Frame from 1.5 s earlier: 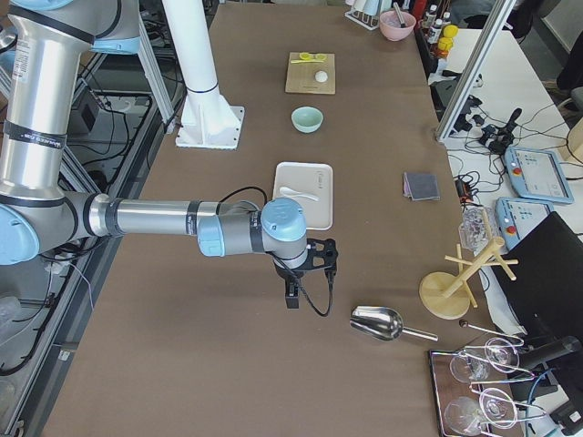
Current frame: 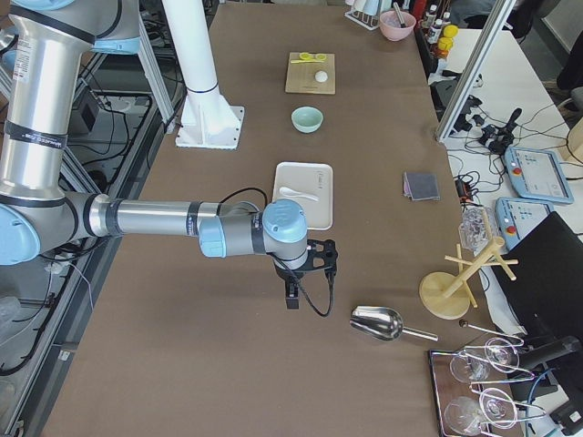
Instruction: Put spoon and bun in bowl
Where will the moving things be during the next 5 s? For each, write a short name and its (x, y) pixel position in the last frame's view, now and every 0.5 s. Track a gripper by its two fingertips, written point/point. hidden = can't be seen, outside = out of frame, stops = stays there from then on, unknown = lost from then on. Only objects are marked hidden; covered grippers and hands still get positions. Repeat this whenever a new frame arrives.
robot's left gripper: outside outside outside outside (332, 6)/(328, 12) (331, 25)/(329, 31) (332, 40)/(331, 47) (330, 53)/(329, 61) (329, 58)/(328, 66) stops
robot's right gripper: (295, 270)/(294, 302) (295, 269)/(296, 301) (297, 268)/(297, 299) (304, 258)/(306, 289) (308, 243)/(312, 274) (316, 217)/(320, 245) (323, 192)/(325, 217) (318, 182)/(319, 205) (308, 184)/(306, 202) (305, 188)/(303, 202) (302, 194)/(301, 200)

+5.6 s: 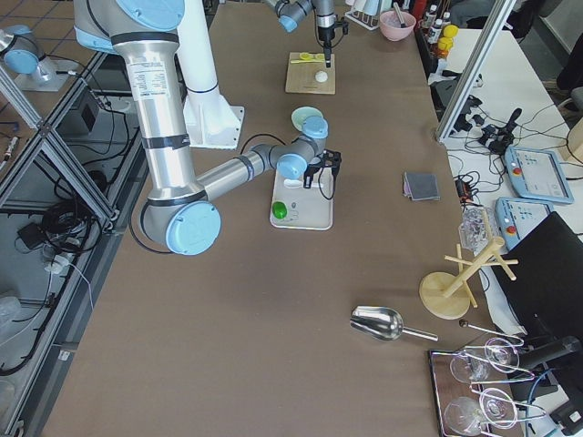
white spoon: (301, 186) (307, 158) (313, 131) (313, 120) (311, 123) stops
white bun: (321, 76) hidden hidden hidden hidden hidden hidden hidden (312, 117) stops
robot's left gripper: (327, 63)/(326, 71) (323, 68)/(322, 75) (319, 72)/(318, 80) (317, 74)/(316, 81) (317, 77)/(316, 81) (320, 81)/(320, 81) (316, 90)/(316, 91) (309, 99)/(308, 100) (326, 69)/(323, 74) (335, 33)/(330, 40) (337, 2)/(332, 10)
robot's right gripper: (311, 175)/(311, 179) (323, 128)/(322, 131) (321, 115)/(320, 117) (325, 111)/(318, 119) (333, 104)/(321, 119) (337, 108)/(325, 124) (336, 123)/(325, 140) (343, 141)/(332, 160) (341, 166)/(332, 187) (334, 211)/(330, 238) (329, 254)/(330, 285)

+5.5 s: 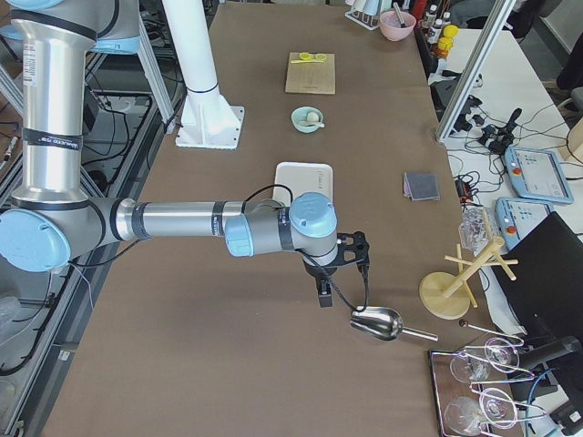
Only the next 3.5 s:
robot's right gripper: (322, 268)/(326, 300) (320, 271)/(324, 304) (324, 272)/(329, 305) (335, 267)/(339, 300) (337, 271)/(341, 304) stops

